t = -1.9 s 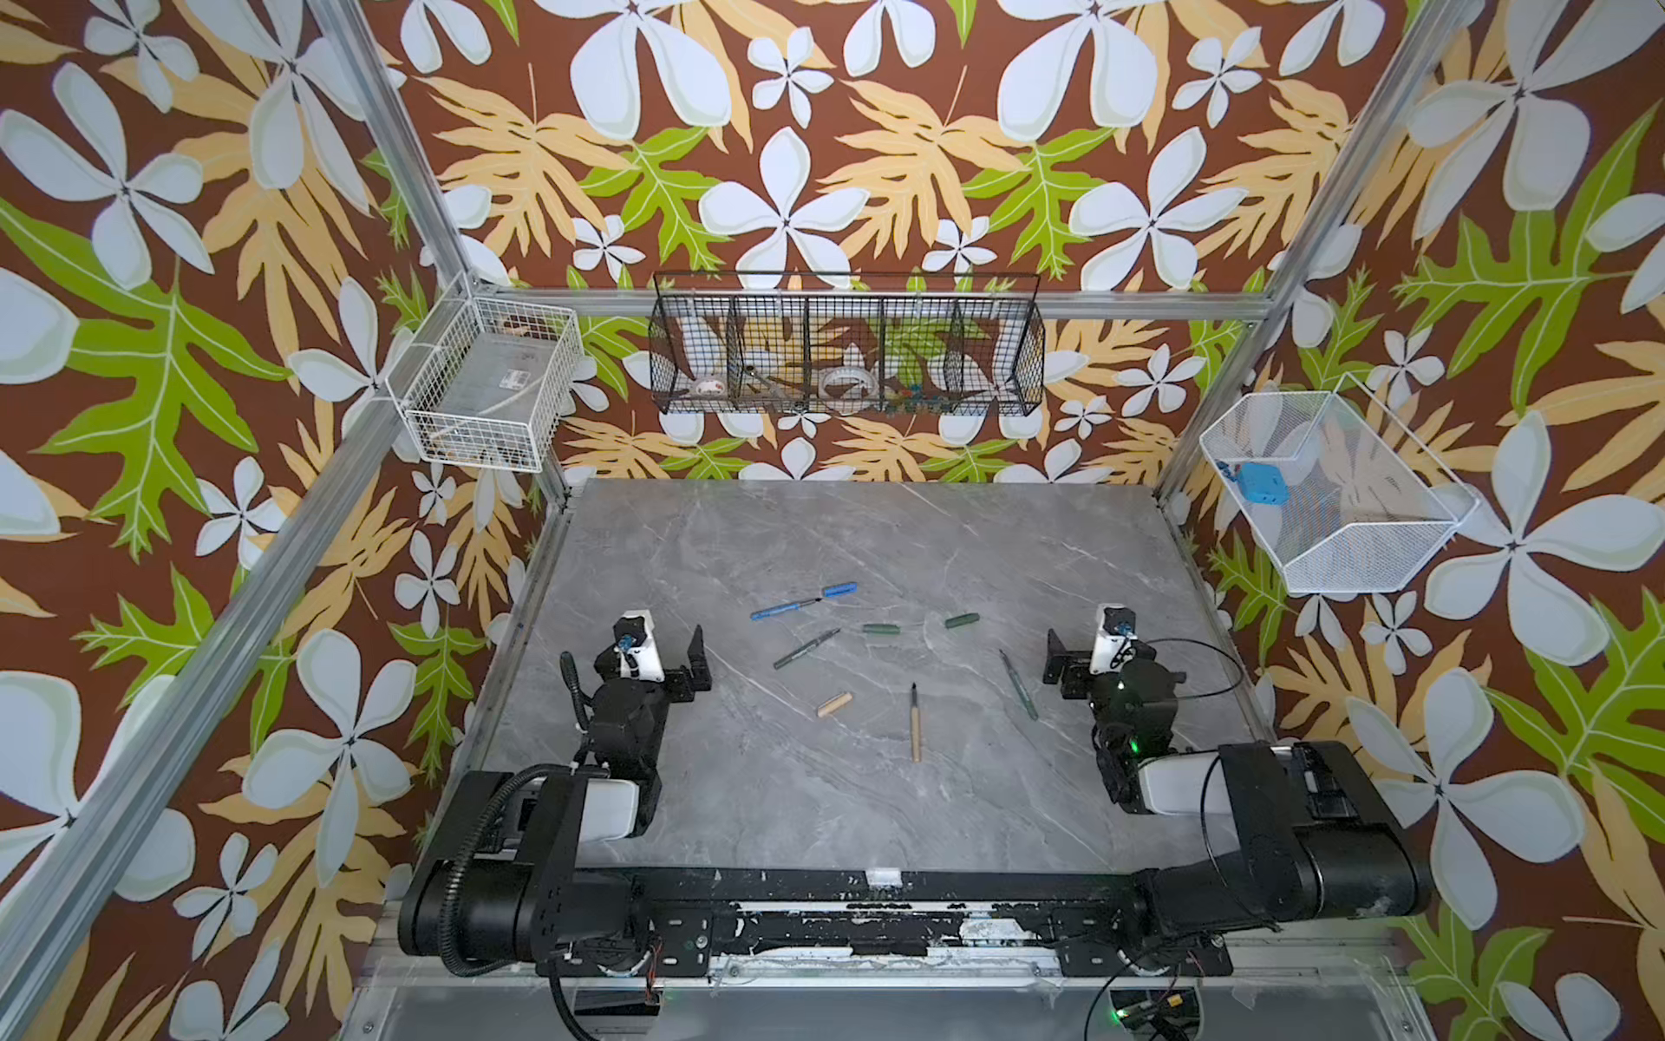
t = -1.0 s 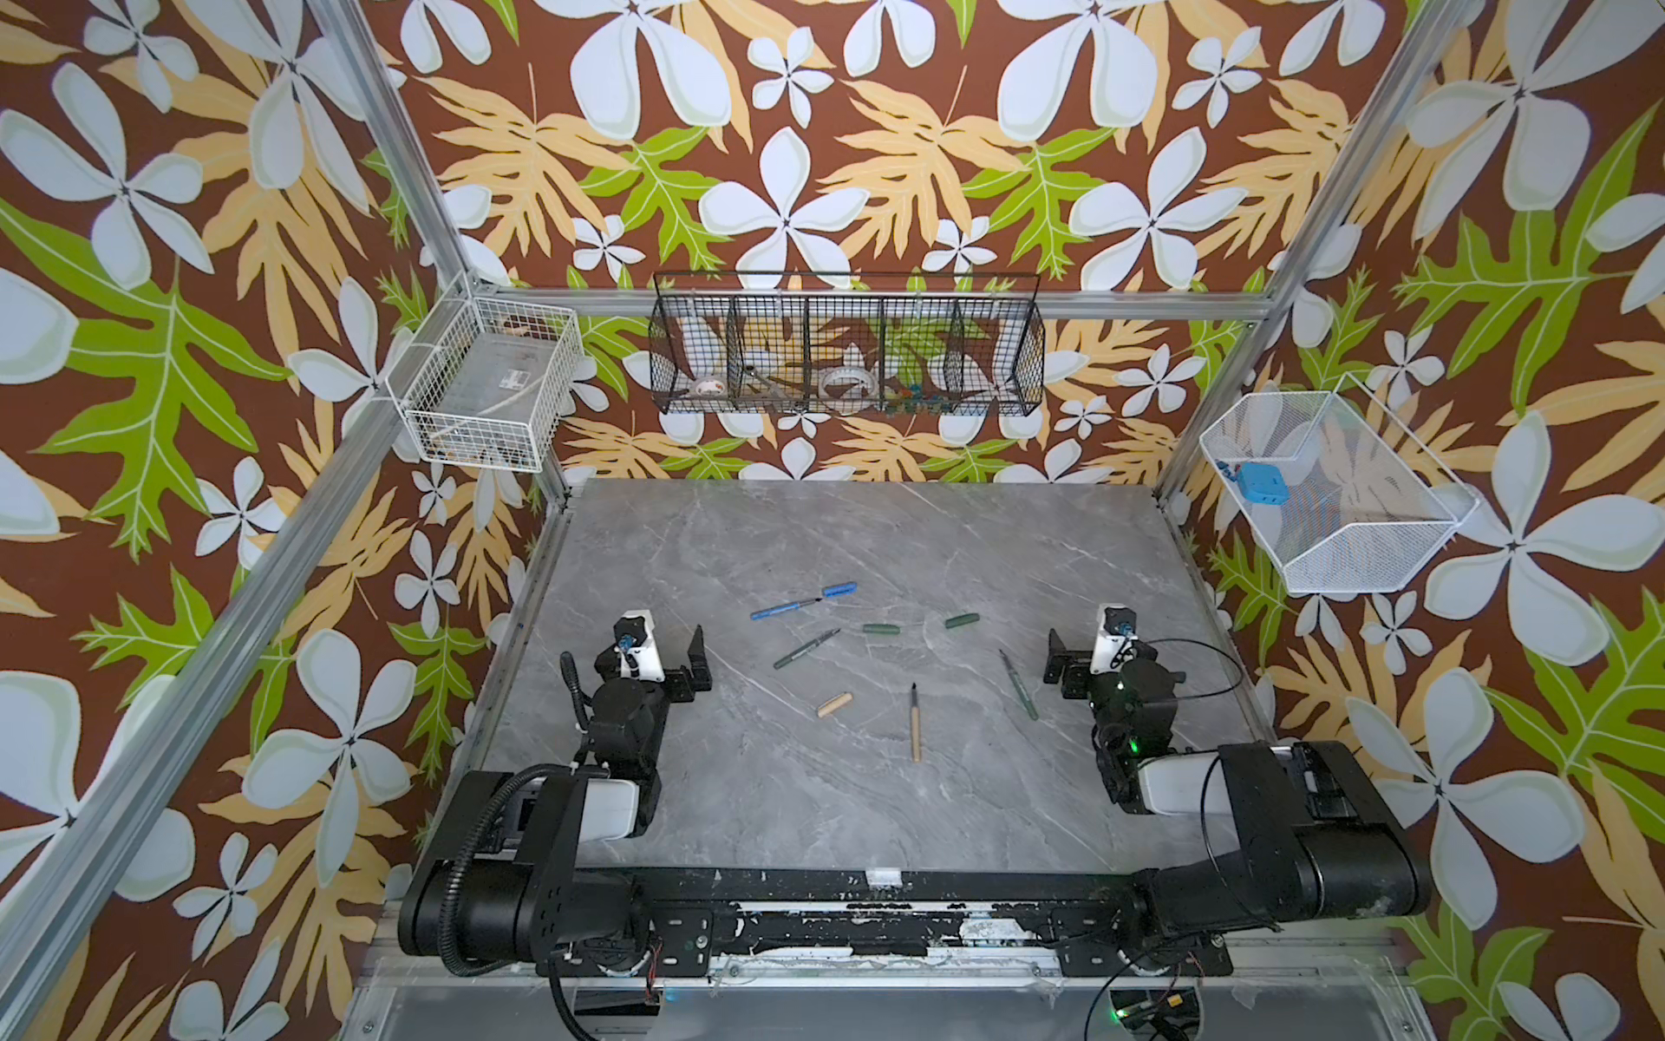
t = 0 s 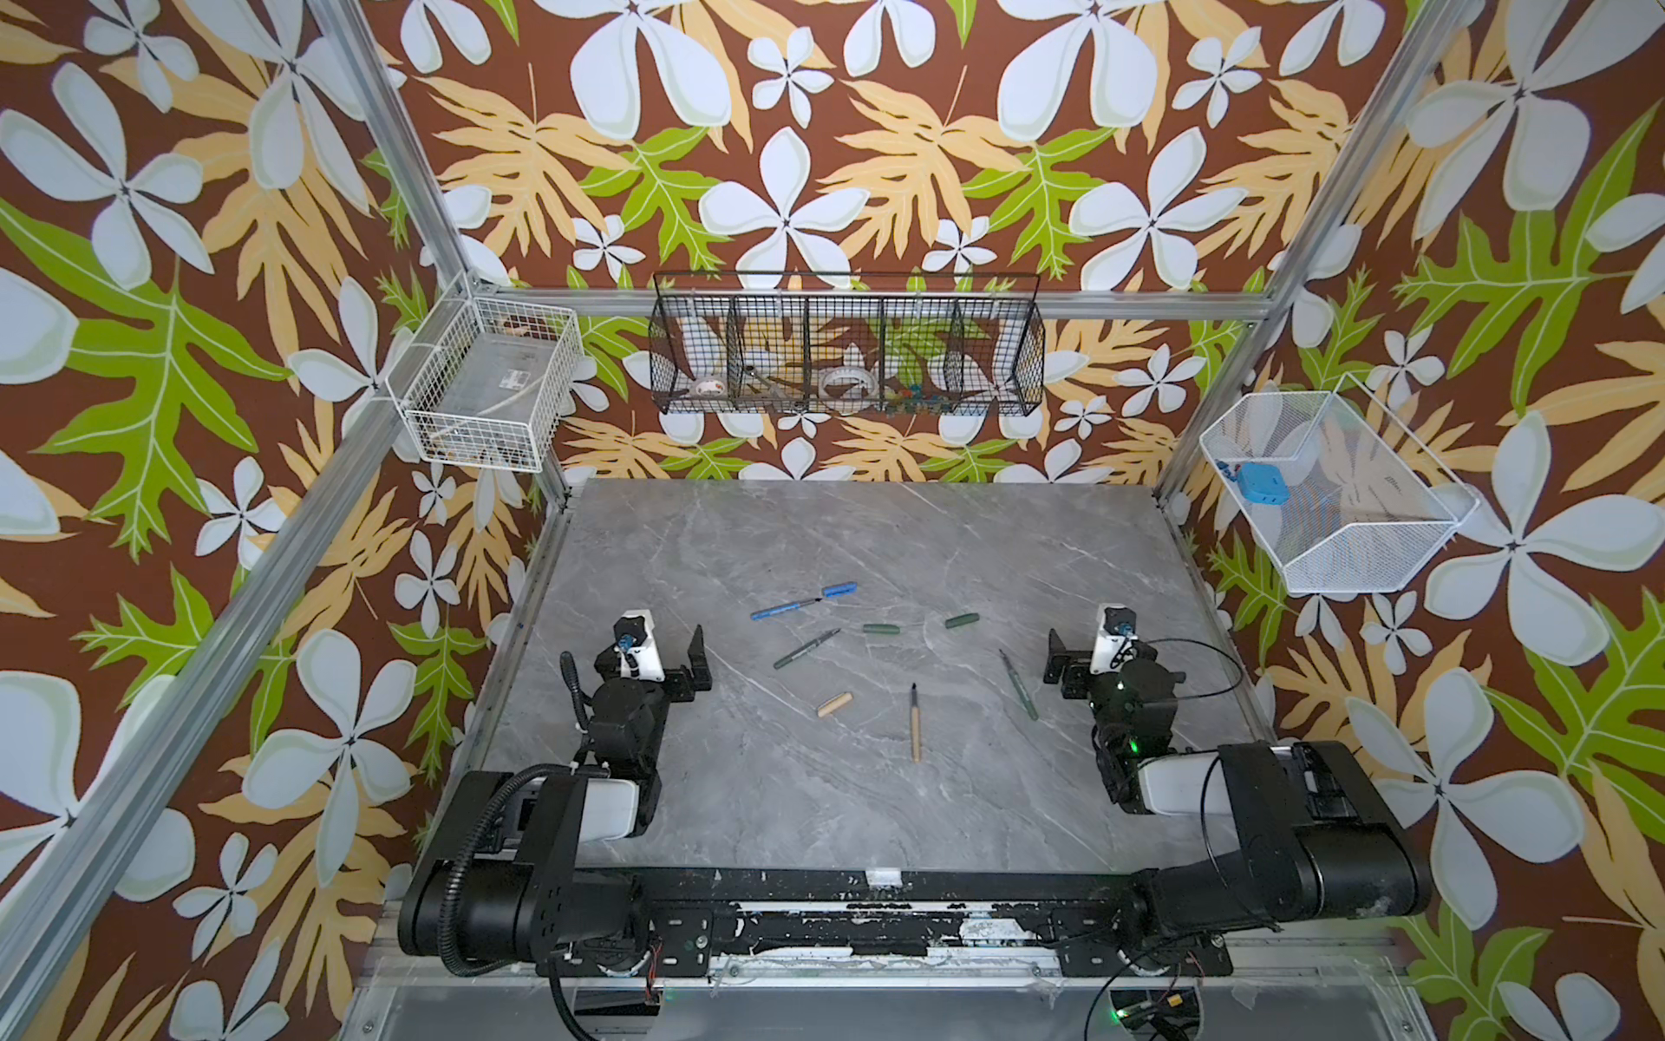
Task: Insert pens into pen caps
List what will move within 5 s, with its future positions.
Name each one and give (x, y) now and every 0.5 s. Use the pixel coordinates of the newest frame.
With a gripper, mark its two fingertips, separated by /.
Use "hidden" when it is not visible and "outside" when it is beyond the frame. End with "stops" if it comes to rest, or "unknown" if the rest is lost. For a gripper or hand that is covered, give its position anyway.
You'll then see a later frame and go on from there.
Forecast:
green pen: (1017, 684) (1017, 684) (1017, 684) (1017, 684) (1017, 684) (1017, 684) (1017, 684) (1019, 684) (1018, 676) (990, 664) (978, 654)
robot's left gripper: (632, 634)/(698, 631) (616, 613)/(685, 606) (677, 597)/(740, 596) (741, 631)/(800, 639) (745, 632)/(804, 642) (742, 632)/(801, 640) (729, 629)/(790, 634) (726, 629)/(788, 635) (750, 638)/(808, 650) (866, 660)/(908, 681) (927, 659)/(960, 680)
robot's right gripper: (1055, 632)/(1119, 633) (1063, 579)/(1121, 579) (1006, 602)/(1048, 599) (991, 670)/(1031, 668) (991, 664)/(1022, 659) (998, 669)/(1025, 664) (1001, 667)/(1020, 664) (1004, 661)/(1009, 660) (1008, 651)/(1010, 651) (981, 620)/(981, 620) (975, 615)/(975, 615)

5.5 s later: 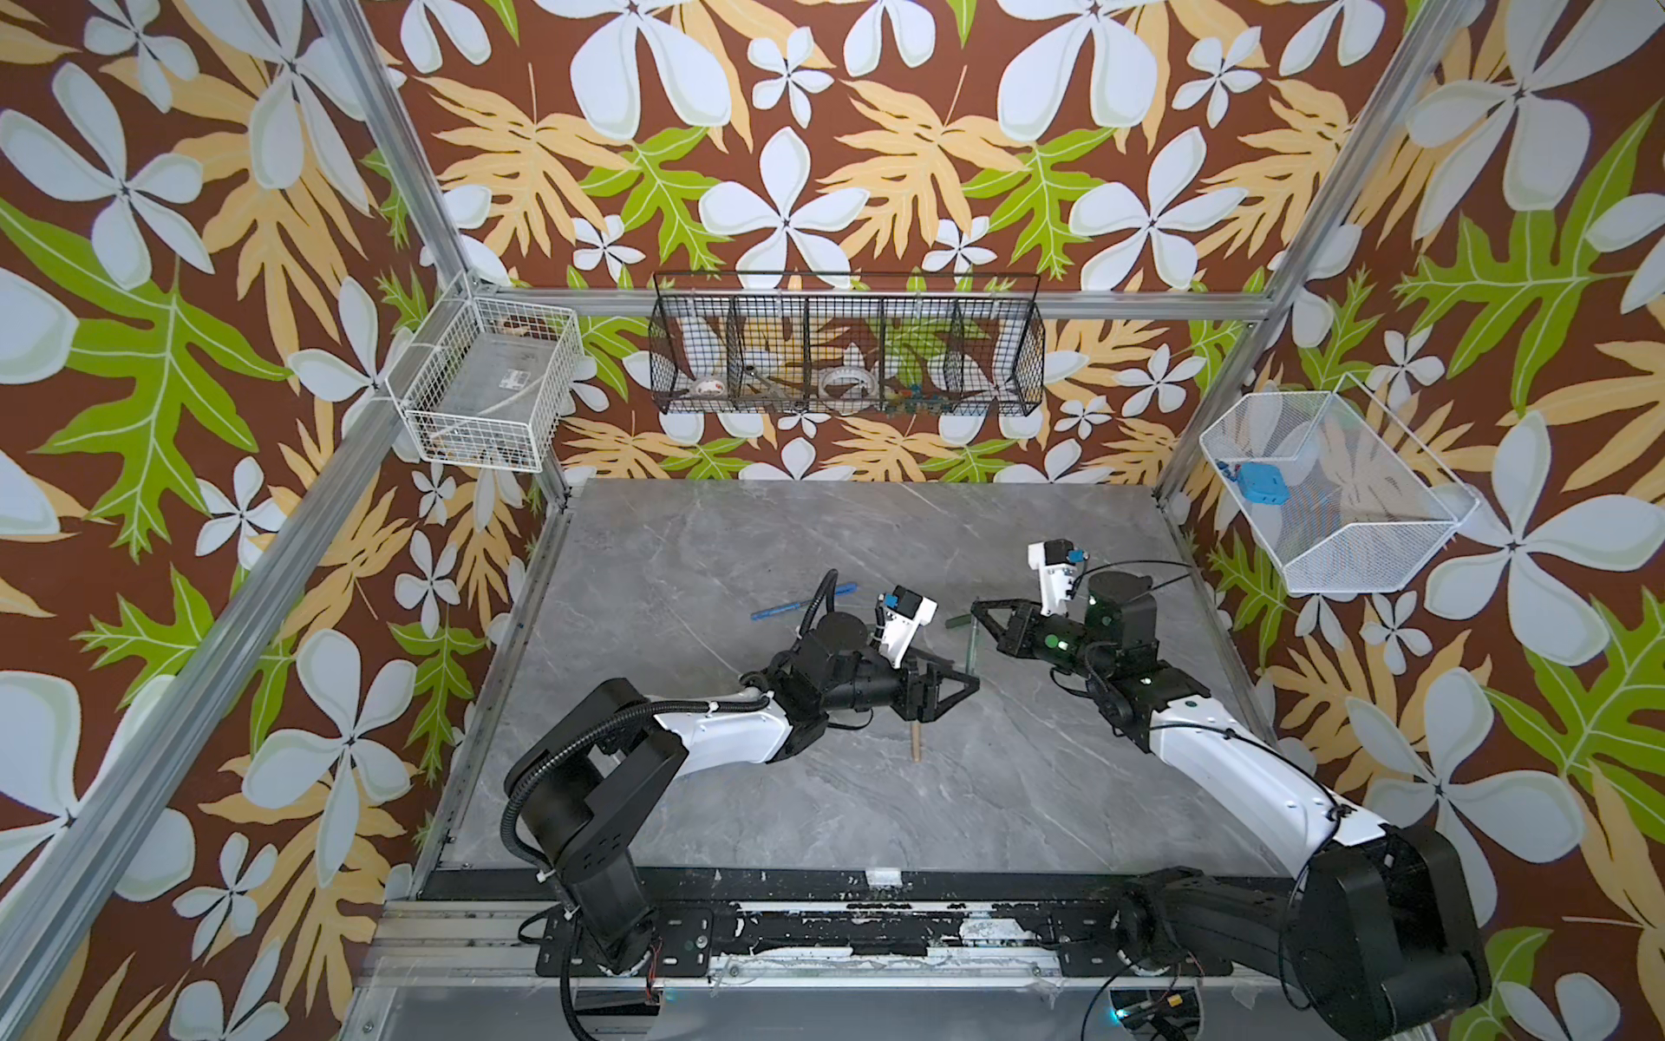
green pen: (970, 645) (968, 645) (968, 648) (972, 648) (973, 647) (973, 646) (957, 637) (920, 634) (887, 635) stops
robot's left gripper: (953, 669)/(978, 687) (964, 669)/(985, 684) (969, 669)/(985, 679) (974, 673)/(988, 682) (975, 675)/(991, 684) (980, 676)/(986, 679) (966, 665)/(972, 668) (917, 662)/(924, 666) (890, 660)/(897, 664) stops
robot's right gripper: (975, 606)/(975, 606) (971, 607)/(971, 607) (969, 611)/(970, 611) (972, 611)/(972, 612) (975, 609)/(975, 609) (976, 611)/(976, 611) (982, 583)/(999, 584) (971, 570)/(1000, 571) (936, 589)/(961, 587) (928, 597)/(952, 595) (947, 626)/(965, 625)

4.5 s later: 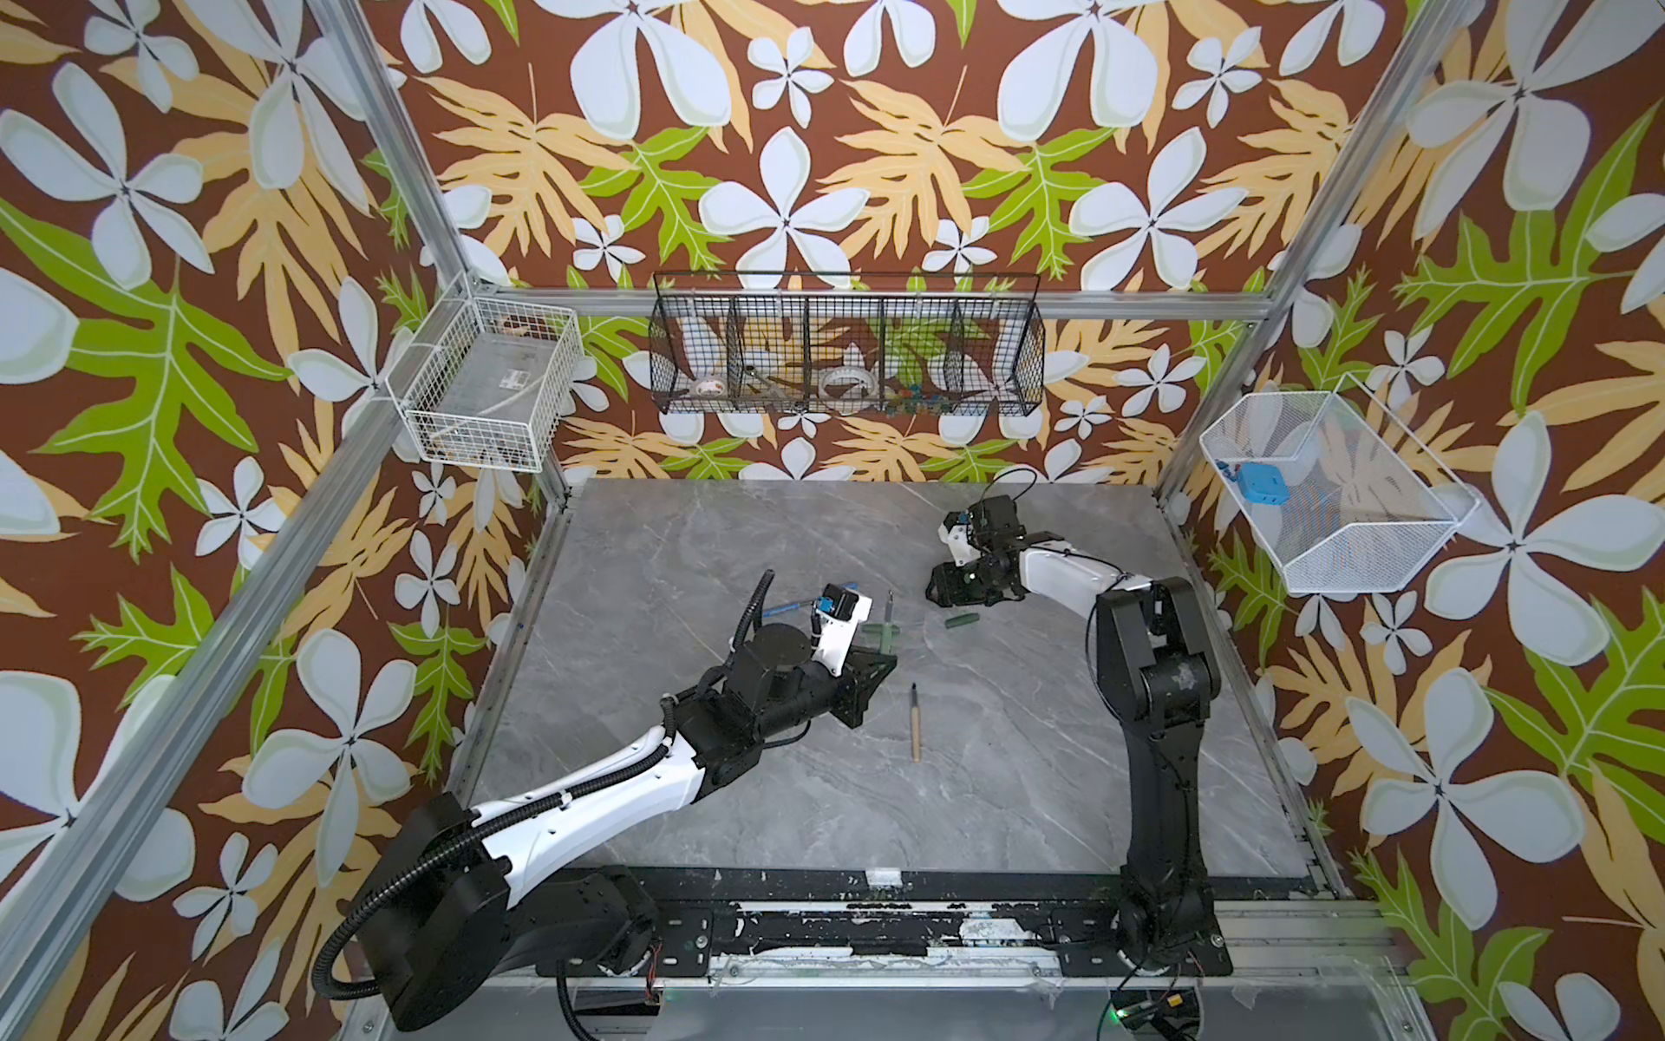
green pen: (887, 632) (887, 632) (887, 632) (887, 632) (887, 634) (895, 636) (906, 636) (917, 637) stops
green pen cap: (960, 619) (960, 624) (960, 627) (960, 627) (962, 627) (964, 614) (967, 595) (969, 576) (969, 561) (952, 566) (936, 579)
robot's left gripper: (889, 659)/(895, 663) (888, 659)/(895, 664) (888, 656)/(895, 661) (888, 657)/(895, 662) (888, 658)/(895, 662) (888, 659)/(895, 664) (907, 655)/(913, 660) (928, 655)/(934, 661) (924, 664)/(929, 671) stops
robot's right gripper: (927, 597)/(952, 595) (947, 626)/(965, 625) (947, 618)/(967, 615) (948, 626)/(968, 620) (948, 625)/(960, 621) (955, 629)/(960, 627) (959, 601)/(962, 600) (968, 575)/(970, 574) (968, 551)/(969, 551) (947, 560)/(949, 558) (939, 571)/(941, 568)

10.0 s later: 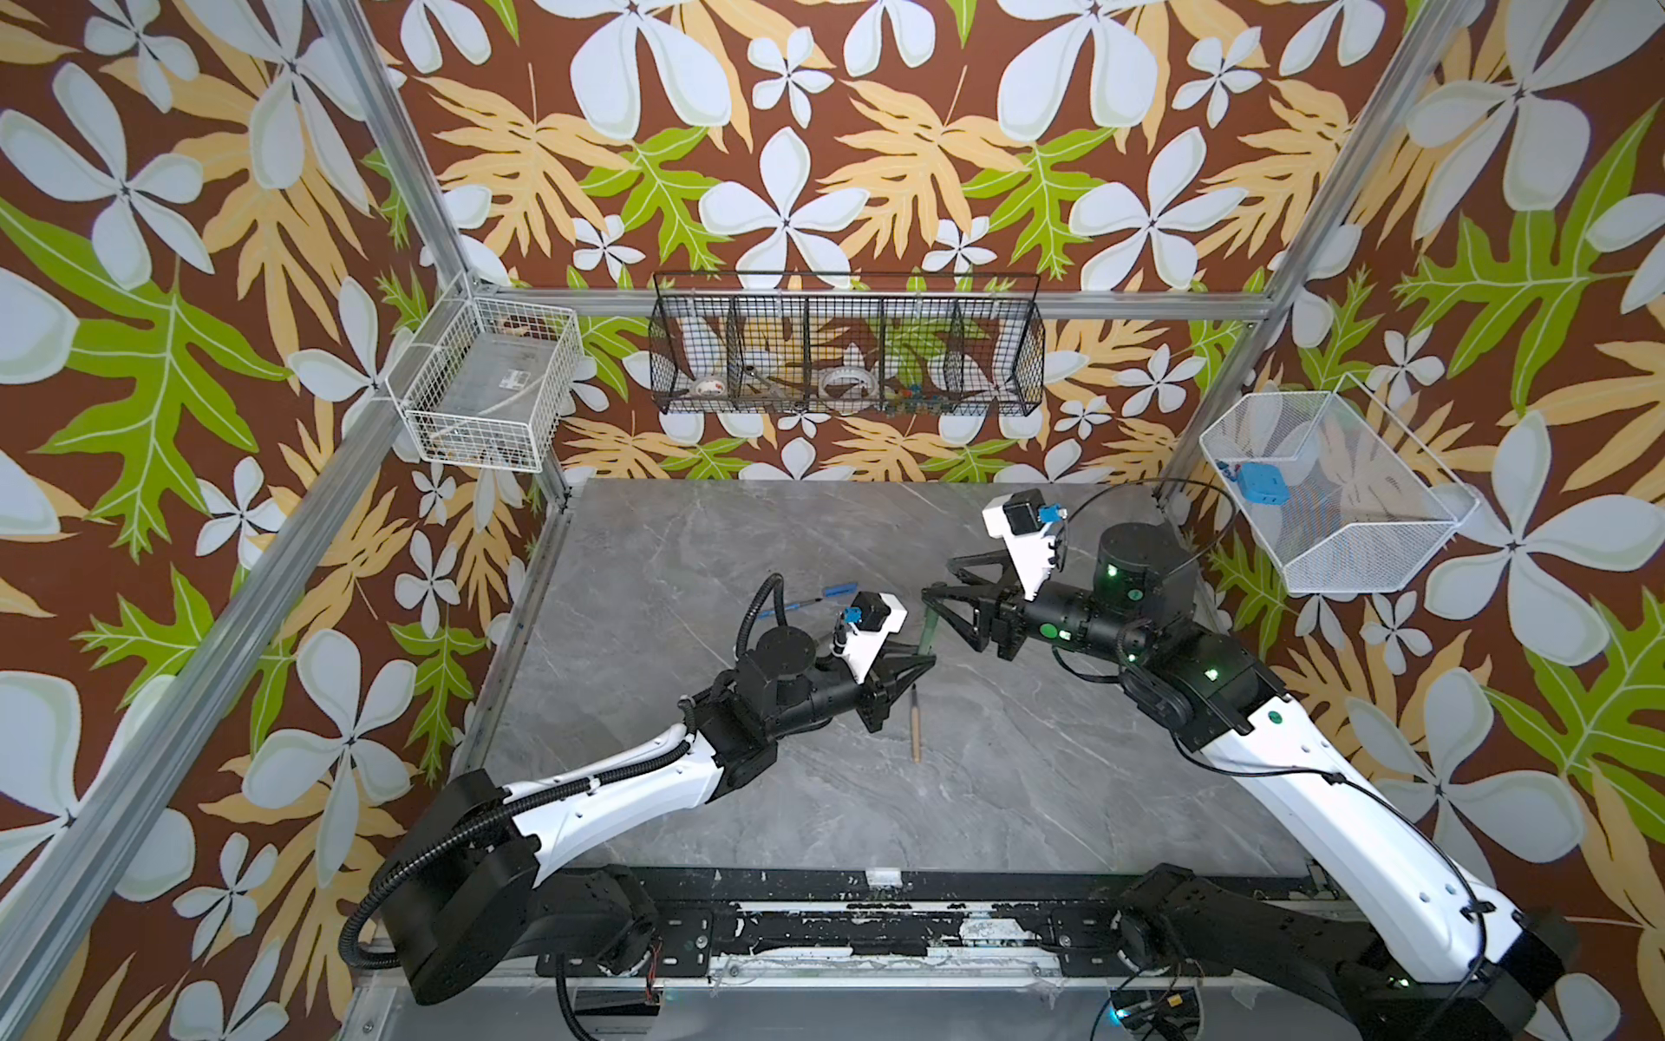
green pen: (926, 632) (924, 632) (924, 632) (926, 619) (929, 593) (931, 596) (934, 609) stops
green pen cap: (934, 599) (931, 599) (931, 599) (934, 586) (942, 562) (944, 565) (944, 575) stops
robot's left gripper: (928, 654)/(934, 662) (927, 653)/(933, 661) (926, 653)/(932, 660) (926, 636)/(932, 643) (934, 604)/(940, 611) (936, 606)/(942, 613) (929, 626)/(935, 632) (938, 646)/(943, 653) stops
robot's right gripper: (923, 592)/(947, 566) (918, 606)/(938, 586) (917, 601)/(933, 585) (920, 592)/(923, 590) (928, 571)/(930, 569) (931, 574)/(933, 572) (930, 586)/(932, 584) (952, 573)/(973, 554) (944, 584)/(962, 563) (934, 587)/(949, 569) (933, 583)/(943, 570)

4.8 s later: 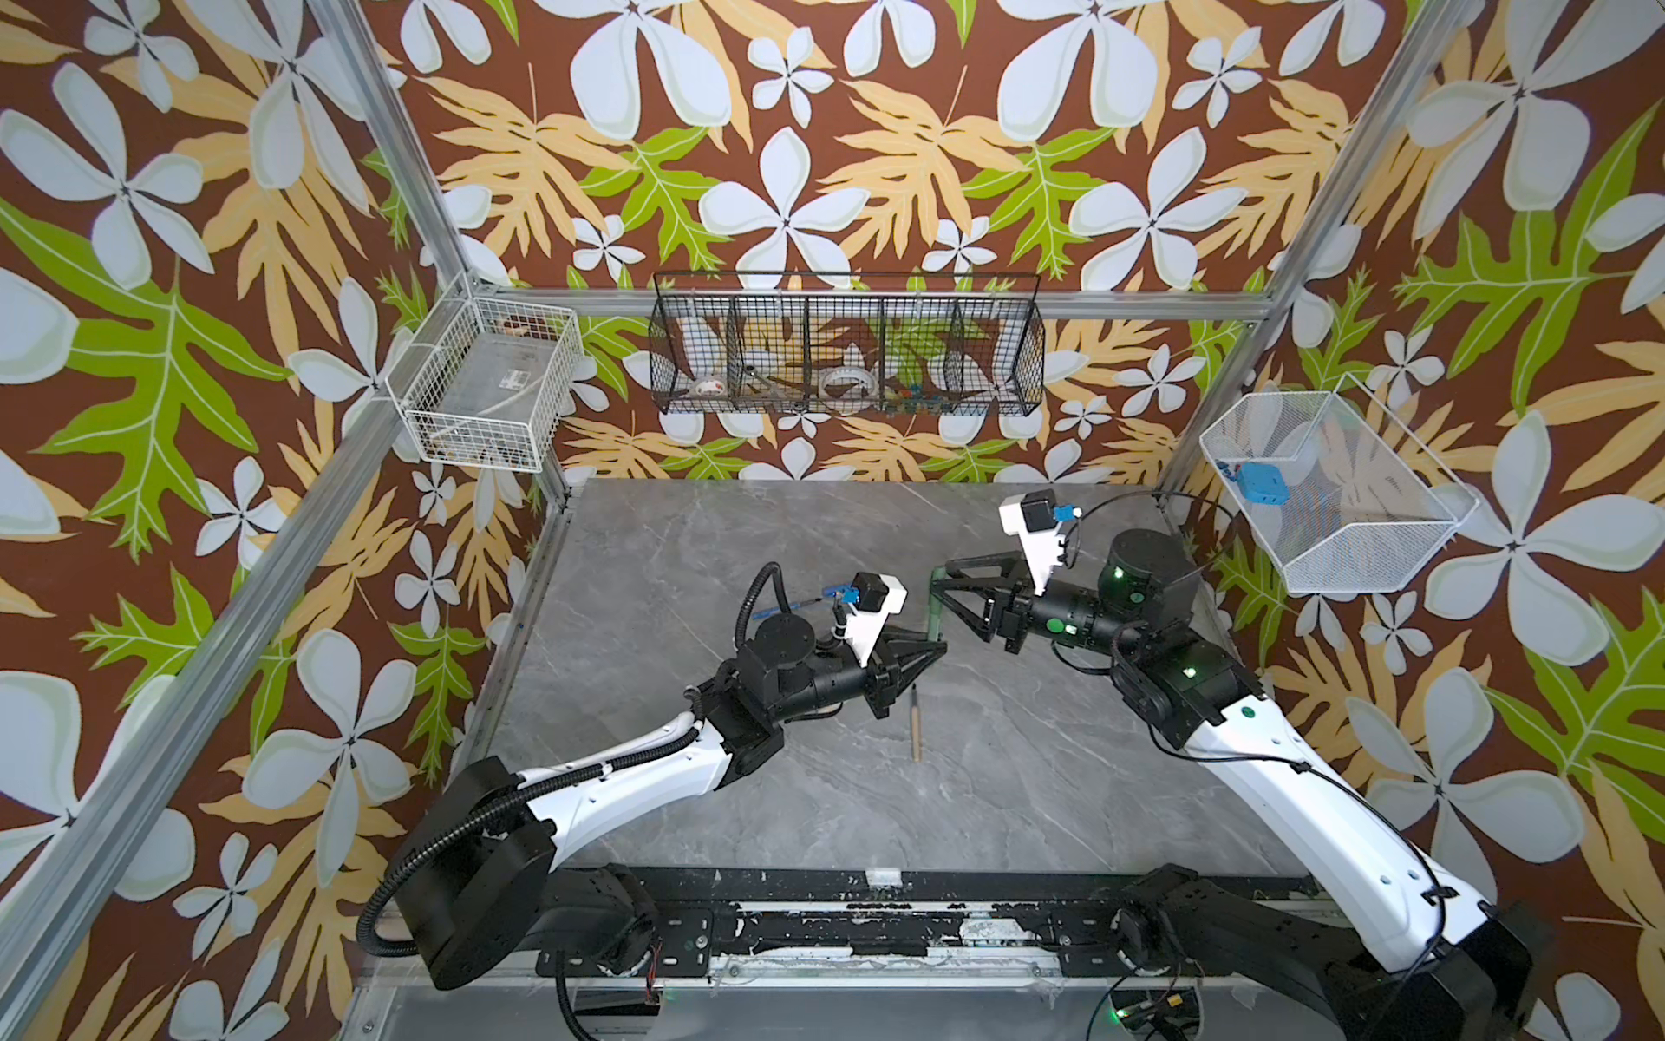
green pen: (937, 617) (937, 615) (937, 614) (937, 614) (938, 612) (942, 600) (940, 585) (988, 589) (1040, 628) (1057, 641) (1058, 644)
green pen cap: (937, 583) (939, 581) (942, 581) (945, 582) (947, 580) (945, 567) (945, 553) (989, 558) (1034, 600) (1049, 615) (1050, 618)
robot's left gripper: (940, 641)/(945, 648) (942, 642)/(947, 649) (940, 627)/(946, 634) (931, 614)/(936, 620) (930, 632)/(935, 638) (945, 611)/(950, 617) (931, 599)/(938, 606) (907, 601)/(927, 620) (805, 600)/(844, 615) (784, 617)/(829, 635) (782, 617)/(832, 637)
robot's right gripper: (932, 585)/(946, 568) (929, 581)/(938, 570) (933, 571)/(934, 570) (942, 574)/(943, 573) (936, 588)/(937, 587) (939, 558)/(940, 557) (938, 543)/(940, 542) (978, 538)/(980, 538) (1030, 591)/(1032, 590) (1044, 608)/(1046, 608) (1046, 615)/(1060, 612)

